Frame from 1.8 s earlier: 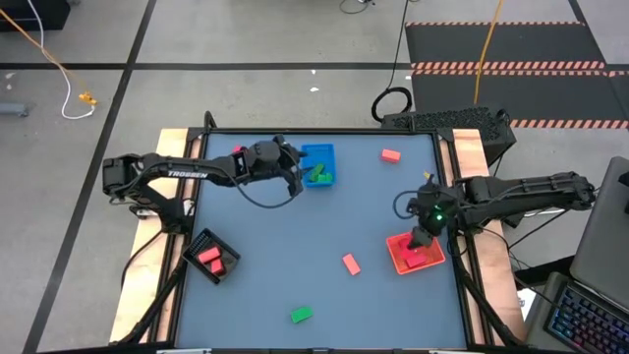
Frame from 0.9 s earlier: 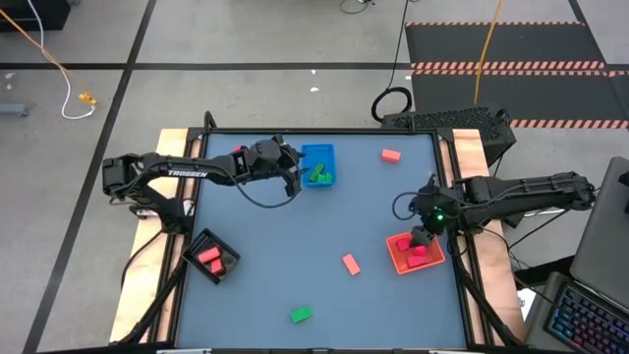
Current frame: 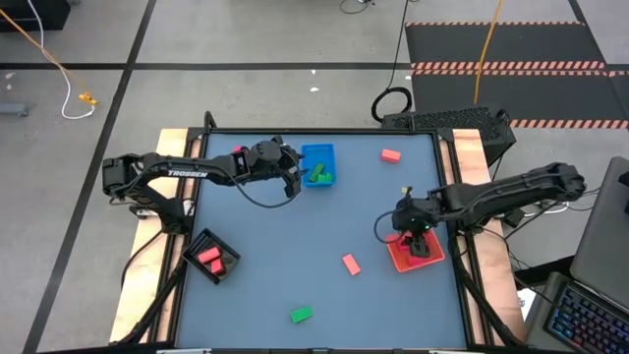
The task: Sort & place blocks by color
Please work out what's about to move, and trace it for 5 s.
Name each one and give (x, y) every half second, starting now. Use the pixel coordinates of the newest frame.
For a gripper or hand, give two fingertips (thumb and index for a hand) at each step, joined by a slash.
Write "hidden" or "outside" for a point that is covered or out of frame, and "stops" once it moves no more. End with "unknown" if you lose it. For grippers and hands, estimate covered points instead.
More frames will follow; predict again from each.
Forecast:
salmon block: (390, 155) (390, 155) (390, 155) (390, 155) (390, 155) (390, 155) (390, 155) (390, 155) (390, 155) (390, 155) (377, 159)
robot's right gripper: (400, 244)/(399, 233) (400, 243)/(398, 231) (400, 241)/(399, 230) (400, 235)/(402, 224) (395, 231)/(398, 220) (375, 219)/(377, 209) (359, 170)/(364, 158) (379, 141)/(387, 130) (390, 156)/(395, 144) (385, 161)/(389, 150) (389, 163)/(391, 156)

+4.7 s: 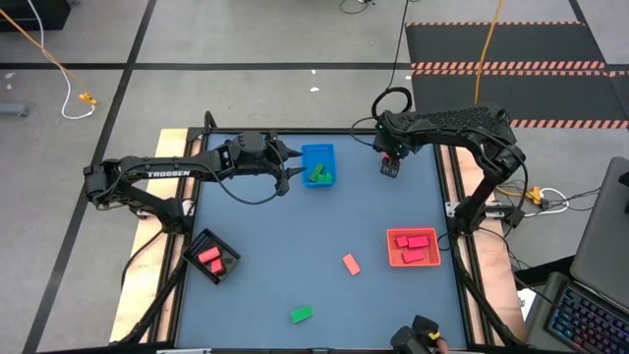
salmon block: (390, 155) (368, 161) (346, 167) (324, 172) (319, 175) (316, 176) (315, 175) (302, 173) (280, 179) (250, 221) (224, 240)
robot's left gripper: (302, 155)/(305, 169) (302, 156)/(305, 169) (303, 155)/(305, 169) (310, 166)/(311, 181) (313, 167)/(313, 182) (313, 170)/(314, 185) (313, 173)/(314, 183) (306, 168)/(307, 176) (283, 175)/(285, 183) (253, 221)/(254, 228) (213, 239)/(216, 246)
robot's right gripper: (386, 163)/(390, 153) (389, 161)/(391, 155) (348, 155)/(351, 148) (323, 175)/(324, 167) (315, 181)/(316, 173) (313, 182)/(314, 173) (313, 183)/(314, 172) (319, 190)/(323, 169) (325, 192)/(330, 172) stops

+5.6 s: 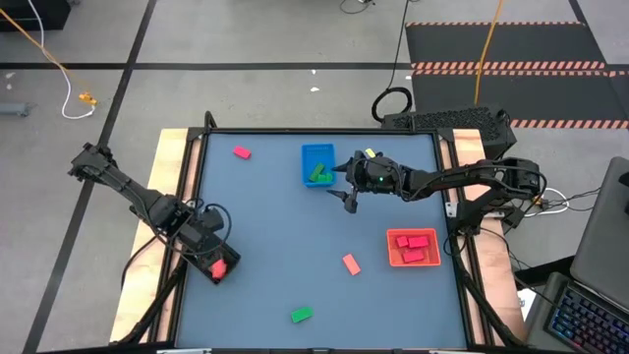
salmon block: (217, 265) (203, 250) stops
hand on the left: outside outside outside outside outside (203, 350)/(196, 323) (216, 350)/(215, 322) (218, 349)/(216, 322) (218, 350)/(217, 324) (220, 352)/(215, 333) outside
robot's left gripper: (208, 239)/(216, 254) (238, 232)/(243, 248) (261, 191)/(267, 205) (255, 162)/(263, 169) (240, 138)/(249, 146) (233, 142)/(236, 154) (241, 144)/(237, 156) (240, 148)/(235, 158) (241, 150)/(235, 160) (240, 153)/(236, 158) (248, 150)/(246, 157)
robot's right gripper: (326, 189)/(331, 169) (326, 187)/(331, 168) (327, 181)/(333, 162) (325, 177)/(331, 158) (326, 172)/(333, 153) stops

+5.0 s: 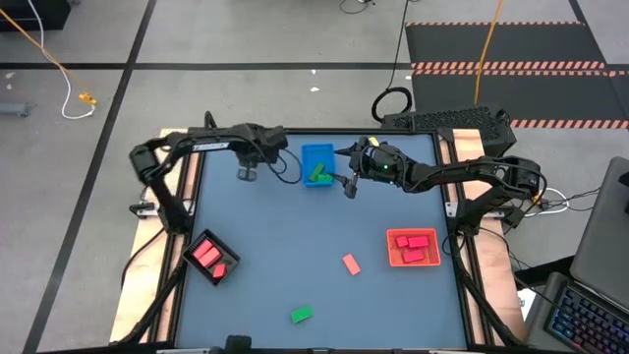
pink block: hidden (298, 160) (303, 167) (314, 176) (317, 179) (317, 179) (317, 180) (329, 189) (353, 207) (370, 219) hidden
robot's left gripper: (248, 150)/(246, 157) (289, 158)/(290, 166) (306, 168)/(308, 175) (319, 179)/(320, 187) (322, 178)/(322, 186) (323, 179)/(323, 188) (322, 180)/(323, 189) (316, 184)/(317, 198) (305, 179)/(307, 193) (307, 180)/(308, 191) (308, 187)/(308, 197)
robot's right gripper: (327, 171)/(334, 152) (325, 171)/(331, 151) (321, 182)/(324, 160) (320, 180)/(322, 160) (317, 190)/(317, 168) (315, 190)/(316, 169) (315, 182)/(316, 173) (316, 181)/(317, 172) (339, 203)/(339, 195) (376, 232)/(378, 226) (405, 248)/(409, 243)

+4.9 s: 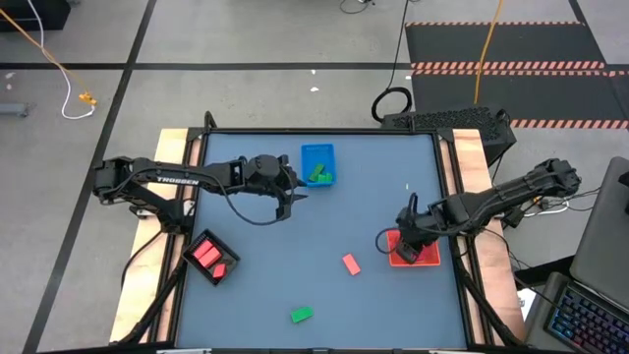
salmon block: (351, 264) (351, 264) (351, 264) (351, 264) (351, 264) (351, 264) hidden hidden hidden hidden (321, 223)
robot's left gripper: (306, 186)/(307, 196) (307, 195)/(307, 206) (307, 205)/(306, 216) (308, 208)/(307, 219) (308, 209)/(308, 219) (305, 209)/(306, 220) (302, 211)/(303, 221) (302, 211)/(302, 221) (305, 211)/(304, 222) (313, 218)/(310, 230) (313, 212)/(312, 224)
robot's right gripper: (403, 247)/(407, 242) (402, 250)/(411, 239) (383, 256)/(388, 241) (360, 266)/(362, 249) (351, 273)/(354, 257) (350, 270)/(353, 254) (349, 263)/(354, 248) (350, 266)/(354, 251) (349, 261)/(350, 254) (326, 224)/(328, 215) (320, 226)/(321, 217)

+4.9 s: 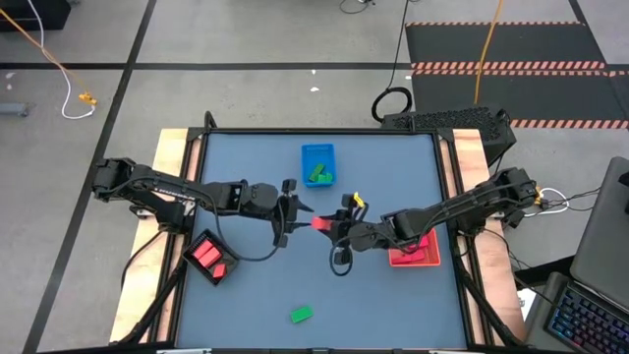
salmon block: (321, 223) (322, 222) (322, 220) (322, 220) (322, 220) (322, 221) (322, 221) (322, 219) (322, 219) (296, 225) (264, 232)
robot's left gripper: (313, 212)/(311, 224) (315, 216)/(313, 228) (314, 219)/(312, 231) (315, 215)/(313, 228) (316, 206)/(315, 227) (318, 210)/(316, 230) (321, 214)/(320, 229) (320, 212)/(319, 229) (319, 215)/(319, 225) (316, 213)/(315, 222) (266, 209)/(268, 218)

